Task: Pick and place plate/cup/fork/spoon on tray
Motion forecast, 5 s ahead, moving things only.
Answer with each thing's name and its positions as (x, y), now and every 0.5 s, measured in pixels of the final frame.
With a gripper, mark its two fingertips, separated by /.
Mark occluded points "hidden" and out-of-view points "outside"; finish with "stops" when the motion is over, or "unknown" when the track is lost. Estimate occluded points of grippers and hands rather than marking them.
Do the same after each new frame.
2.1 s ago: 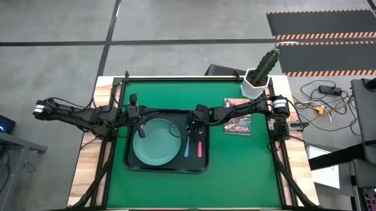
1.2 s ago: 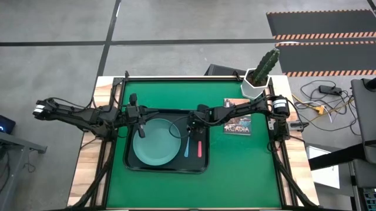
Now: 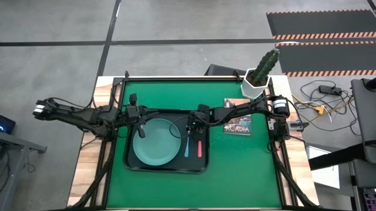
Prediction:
left gripper: (159, 110)/(159, 113) (159, 110)/(159, 113) (159, 110)/(159, 113) (160, 111)/(160, 113) (156, 113)/(156, 115) (152, 116)/(152, 118) (150, 117)/(150, 119) (150, 119)/(150, 121) (151, 122)/(151, 124) stops
right gripper: (190, 132)/(192, 132) (189, 133)/(191, 133) (189, 132)/(190, 131) (199, 128)/(199, 127) (214, 124)/(214, 122) (226, 121)/(226, 119) (235, 118)/(235, 116) stops

